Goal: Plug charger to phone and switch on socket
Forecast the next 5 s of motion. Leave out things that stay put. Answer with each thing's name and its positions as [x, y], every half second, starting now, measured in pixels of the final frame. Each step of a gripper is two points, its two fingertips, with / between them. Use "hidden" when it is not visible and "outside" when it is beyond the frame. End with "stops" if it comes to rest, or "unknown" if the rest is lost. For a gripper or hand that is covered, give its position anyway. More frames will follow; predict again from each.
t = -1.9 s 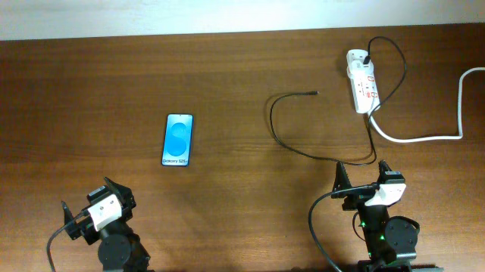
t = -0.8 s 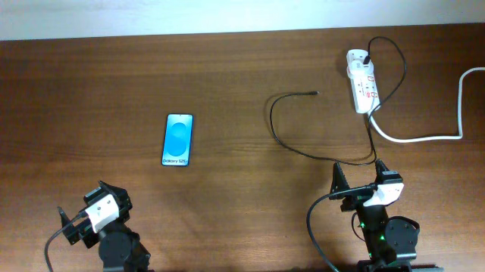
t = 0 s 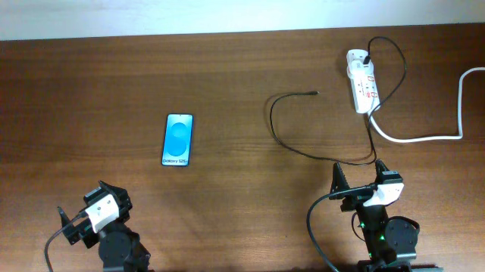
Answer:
robot's left gripper: [61, 208]/[101, 183] [61, 208]/[101, 183] [118, 174]/[160, 172] [115, 167]/[164, 175] [99, 150]/[154, 162] [114, 157]/[166, 173] [138, 126]/[176, 129] [143, 132]/[178, 130] [145, 125]/[182, 126] [152, 128]/[186, 129] [155, 129]/[188, 130]

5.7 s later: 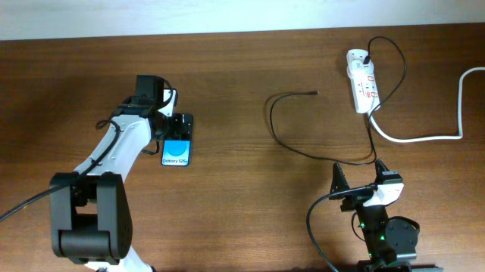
robot's left gripper: [156, 129]/[189, 130] [159, 129]/[191, 131] [161, 135]/[193, 136] [161, 133]/[193, 134] [162, 137]/[194, 138] [162, 137]/[194, 138] [162, 137]/[194, 139] [164, 138]/[189, 139] [161, 139]/[192, 141] [163, 141]/[188, 143] [164, 147]/[189, 148]

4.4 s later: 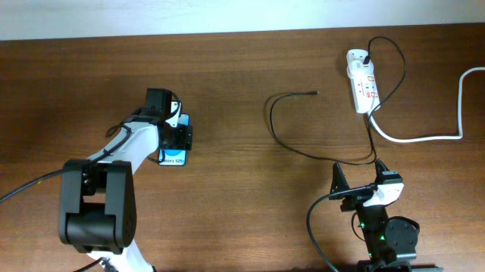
blue-screen smartphone: [174, 140] [174, 144] [177, 138] [186, 128] [185, 122] [186, 122] [189, 118] [192, 114] [194, 111] [194, 110] [199, 108]
robot's left gripper: [163, 141]/[189, 143] [163, 145]/[188, 147] [167, 138]/[192, 138] [173, 122]/[200, 124] [174, 122]/[202, 125] [173, 121]/[204, 125] [176, 120]/[207, 117] [178, 124]/[205, 105] [185, 121]/[208, 97] stops

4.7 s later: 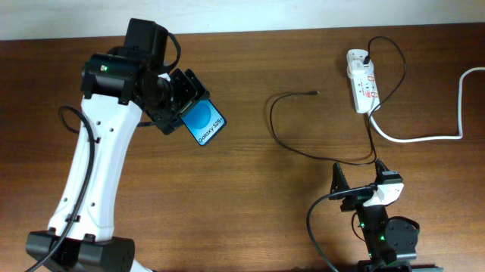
blue-screen smartphone: [194, 110] [202, 106] [210, 103] [208, 103] [195, 107] [186, 114] [197, 111] [201, 107] [202, 103] [204, 103] [206, 103]
robot's left gripper: [185, 121]/[208, 98] [198, 119]/[219, 94] [208, 117]/[226, 89] [206, 117]/[224, 89] [188, 115]/[213, 95] [175, 121]/[202, 108] [188, 118]/[214, 104] [192, 115]/[218, 100] [194, 108]/[219, 93] [197, 109]/[220, 91] [199, 109]/[222, 90]
robot's right gripper: [336, 165]/[373, 162] [336, 165]/[373, 162] [336, 165]/[373, 162] [336, 165]/[373, 162] [336, 165]/[373, 162] [301, 196]/[309, 189] [307, 183]/[311, 183] [270, 157]/[283, 159] [221, 130]/[236, 128] [219, 113]/[234, 114] [216, 108]/[230, 110]

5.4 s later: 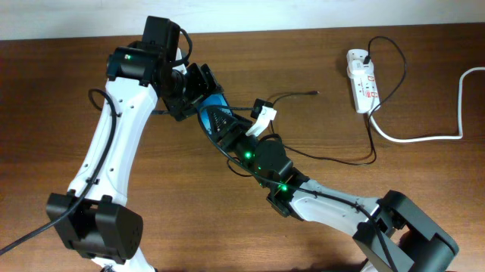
blue-screen smartphone: [207, 103] [207, 103] [207, 103] [207, 103] [212, 101] [212, 105] [206, 113] [209, 114] [213, 113] [212, 114] [206, 116]
robot's left gripper: [199, 109]/[222, 90] [199, 109]/[222, 90] [198, 109]/[221, 90] [196, 111]/[226, 87] [189, 111]/[220, 91] [175, 110]/[208, 104] [115, 142]/[159, 134] [154, 148]/[176, 123] [184, 147]/[192, 111] [199, 135]/[201, 104] [200, 124]/[201, 108]
robot's right gripper: [210, 109]/[220, 110] [212, 110]/[215, 110] [213, 111]/[214, 111] [211, 111]/[211, 111] [216, 111]/[216, 111] [218, 114]/[218, 114] [228, 114]/[228, 114] [225, 116]/[225, 117] [229, 115]/[229, 115] [222, 117]/[222, 117] [217, 123]/[217, 123]

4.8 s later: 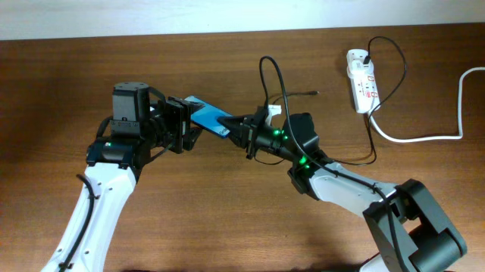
blue-screen smartphone: [208, 116] [202, 116] [203, 117] [204, 117] [204, 116] [207, 120] [209, 124] [212, 128] stops
robot's left gripper: [201, 128]/[202, 105] [199, 121]/[200, 110] [201, 119]/[201, 112] [201, 115]/[201, 112] [202, 115]/[202, 113] [189, 120]/[190, 120] [208, 124]/[209, 124] [212, 126]/[213, 126] stops
robot's right gripper: [218, 121]/[218, 121] [215, 120]/[215, 120] [216, 122]/[216, 122] [217, 119]/[217, 119] [215, 118]/[214, 129] [218, 136]/[221, 156] [246, 133]/[255, 145] [282, 97]/[297, 109] [298, 85]/[307, 98] [305, 87]/[310, 99] [290, 95]/[290, 95]

